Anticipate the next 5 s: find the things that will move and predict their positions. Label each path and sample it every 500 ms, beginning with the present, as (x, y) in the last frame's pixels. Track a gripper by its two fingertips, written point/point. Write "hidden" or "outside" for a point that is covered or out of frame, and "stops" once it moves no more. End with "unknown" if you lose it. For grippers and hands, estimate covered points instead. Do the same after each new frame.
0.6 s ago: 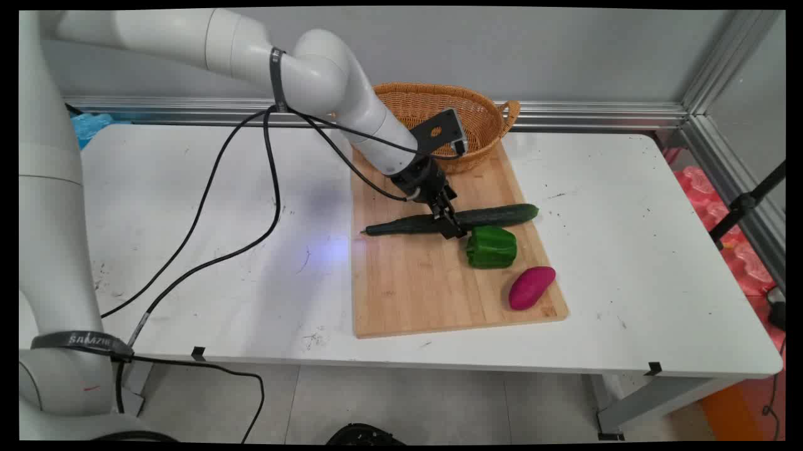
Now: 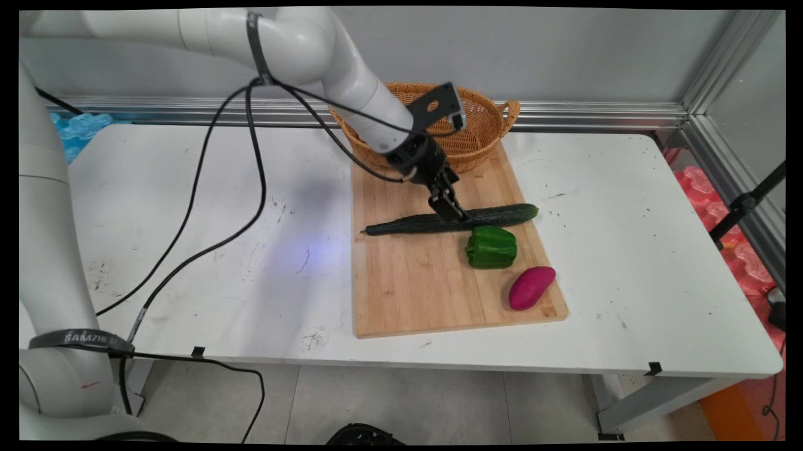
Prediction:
black robot gripper: (457, 222)/(452, 200) (445, 186)/(440, 159) (432, 151)/(428, 122) (414, 130)/(410, 104) (404, 124)/(400, 100) (403, 132)/(396, 108) (401, 139)/(393, 114) (401, 143)/(392, 118) stops

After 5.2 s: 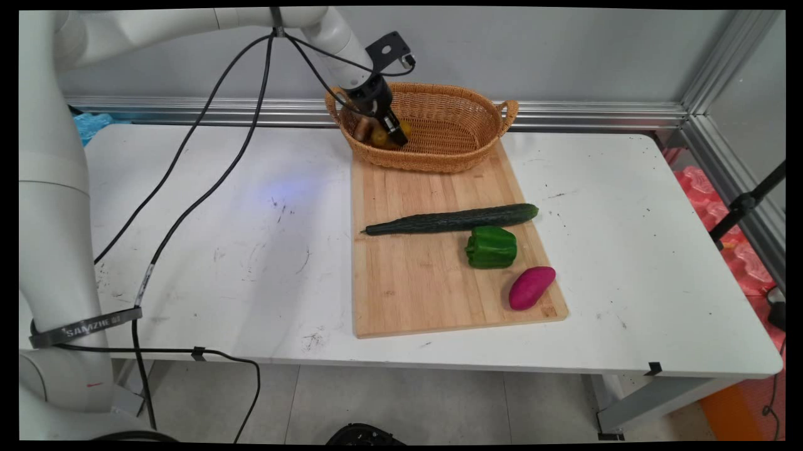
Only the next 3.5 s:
yellow potato: (391, 132) (395, 123) (407, 125) (418, 129) (418, 167) (418, 204) (417, 236) (416, 253)
black robot gripper: (401, 143)/(394, 121) (405, 135)/(397, 112) (417, 138)/(410, 113) (427, 144)/(423, 118) (421, 184)/(419, 155) (415, 224)/(415, 193) (414, 256)/(414, 223) (413, 273)/(413, 241)

